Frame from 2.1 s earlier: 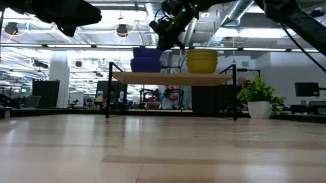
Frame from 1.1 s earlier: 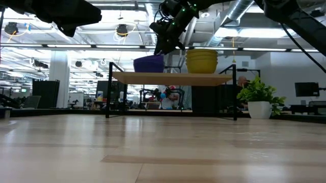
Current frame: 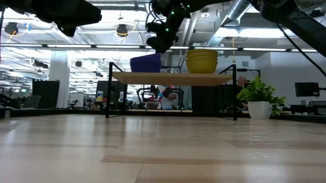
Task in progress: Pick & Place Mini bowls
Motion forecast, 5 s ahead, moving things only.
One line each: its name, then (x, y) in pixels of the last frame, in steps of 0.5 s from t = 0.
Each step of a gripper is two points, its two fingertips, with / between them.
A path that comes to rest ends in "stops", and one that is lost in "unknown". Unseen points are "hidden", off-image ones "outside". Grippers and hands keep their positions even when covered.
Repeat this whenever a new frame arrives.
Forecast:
robot's left gripper: (104, 19)/(101, 15) (104, 19)/(102, 15) (104, 19)/(102, 14) (104, 18)/(102, 14) (104, 17)/(102, 13) outside outside outside outside outside outside
robot's right gripper: (156, 57)/(156, 57) (159, 43)/(159, 43) (160, 50)/(160, 50) (162, 58)/(162, 58) (157, 39)/(157, 39) (162, 2)/(162, 2) outside outside outside (267, 2)/(267, 2) (264, 8)/(264, 8)

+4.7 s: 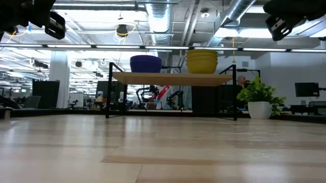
robot's right gripper: (265, 9)/(265, 9) outside (296, 3)/(296, 3) (294, 20)/(294, 20) stops

